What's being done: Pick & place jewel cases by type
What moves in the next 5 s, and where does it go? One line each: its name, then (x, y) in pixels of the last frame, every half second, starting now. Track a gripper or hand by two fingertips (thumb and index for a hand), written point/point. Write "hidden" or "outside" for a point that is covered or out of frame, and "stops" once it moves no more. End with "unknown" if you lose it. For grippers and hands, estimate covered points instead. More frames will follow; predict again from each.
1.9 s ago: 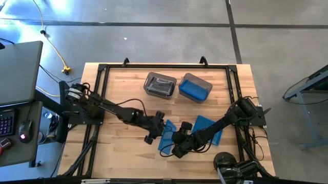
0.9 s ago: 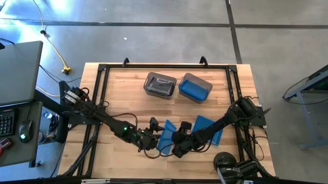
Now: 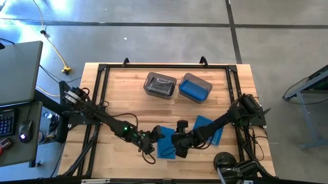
blue jewel case: (166, 142) (169, 144) (172, 145) (173, 135) (187, 104) (189, 98) (191, 93) (193, 87) stops
robot's left gripper: (166, 137)/(161, 141) (166, 139)/(162, 142) (164, 143)/(163, 144) (166, 136)/(165, 137) (179, 106)/(178, 106) (184, 85)/(183, 87) (188, 84)/(187, 85) (188, 83)/(186, 88) (193, 90)/(192, 95) (163, 83)/(163, 88) (135, 81)/(138, 87)
robot's right gripper: (174, 141)/(174, 134) (174, 140)/(174, 133) (174, 137)/(173, 130) (182, 122)/(183, 114) (194, 110)/(197, 102) (196, 110)/(198, 102) (196, 111)/(199, 103) (195, 110)/(198, 103) (195, 119)/(197, 111) (200, 111)/(203, 104) (200, 112)/(202, 106)

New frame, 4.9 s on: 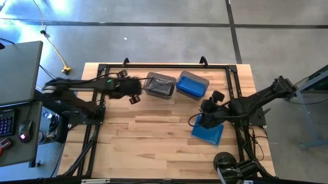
blue jewel case: (208, 130) (208, 130) (201, 129) (185, 126) (177, 124) (179, 124) (182, 124) (182, 124) (178, 123) (168, 130) (170, 130)
robot's left gripper: (134, 80)/(137, 85) (142, 91)/(143, 96) (145, 100)/(146, 105) (148, 99)/(150, 104) (149, 103)/(151, 108) (157, 105)/(158, 109) (167, 108)/(168, 112) (170, 114)/(170, 118) (167, 121)/(168, 124) (162, 138)/(161, 141) (162, 121)/(162, 126)
robot's right gripper: (199, 108)/(203, 102) (198, 120)/(200, 114) (195, 125)/(195, 119) (167, 124)/(168, 118) (169, 123)/(169, 116) (185, 135)/(186, 129) (190, 139)/(192, 133) (188, 135)/(190, 129) (181, 119)/(183, 113) (186, 121)/(188, 115) (185, 135)/(187, 129)

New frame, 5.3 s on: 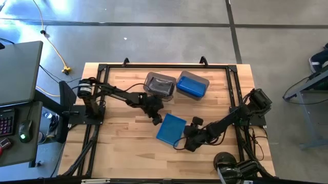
blue jewel case: (171, 130) (171, 130) (172, 131) (173, 130) (173, 130) (171, 129) (168, 126) (171, 115) (178, 94) (185, 84) (188, 85)
robot's left gripper: (160, 119)/(162, 122) (163, 123)/(165, 125) (164, 127)/(166, 129) (170, 122)/(171, 126) (173, 124)/(172, 128) (169, 122)/(169, 127) (170, 121)/(170, 123) (170, 120)/(170, 121) (184, 91)/(184, 92) (190, 79)/(189, 80) (188, 82)/(188, 84)
robot's right gripper: (184, 136)/(186, 130) (183, 136)/(184, 130) (183, 135)/(184, 129) (184, 134)/(185, 128) (182, 134)/(184, 128) (181, 134)/(183, 127) (179, 133)/(181, 126) (182, 136)/(183, 128) (190, 135)/(191, 127) (194, 132)/(195, 124) (195, 131)/(196, 123)

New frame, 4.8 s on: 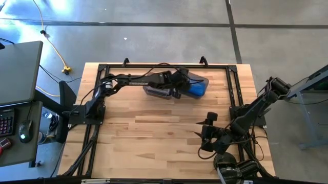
robot's left gripper: (188, 81)/(188, 82) (187, 79)/(186, 84) (176, 78)/(174, 84) (158, 87)/(159, 95) (140, 93)/(143, 99) (139, 104)/(142, 110) stops
robot's right gripper: (195, 132)/(196, 124) (195, 132)/(196, 124) (195, 132)/(196, 124) (195, 111)/(199, 104) (190, 100)/(193, 94) (188, 92)/(191, 86) (190, 87)/(191, 87) (193, 84)/(193, 83) (194, 86)/(194, 85) (191, 86)/(191, 85) (191, 88)/(192, 85)

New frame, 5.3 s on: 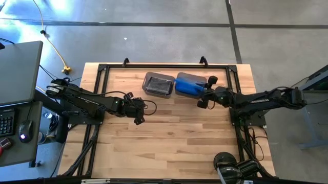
robot's left gripper: (141, 104)/(144, 109) (141, 104)/(144, 109) (141, 100)/(144, 106) (125, 90)/(129, 96) (124, 90)/(126, 96) (130, 101)/(130, 107) stops
robot's right gripper: (194, 88)/(195, 84) (194, 90)/(196, 86) (192, 99)/(193, 95) (209, 111)/(208, 106) (213, 107)/(213, 103) stops

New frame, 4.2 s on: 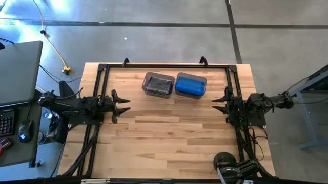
human hand: outside outside outside outside outside outside outside outside (12, 142)/(19, 140) (16, 135)/(24, 133) (21, 128)/(30, 126)

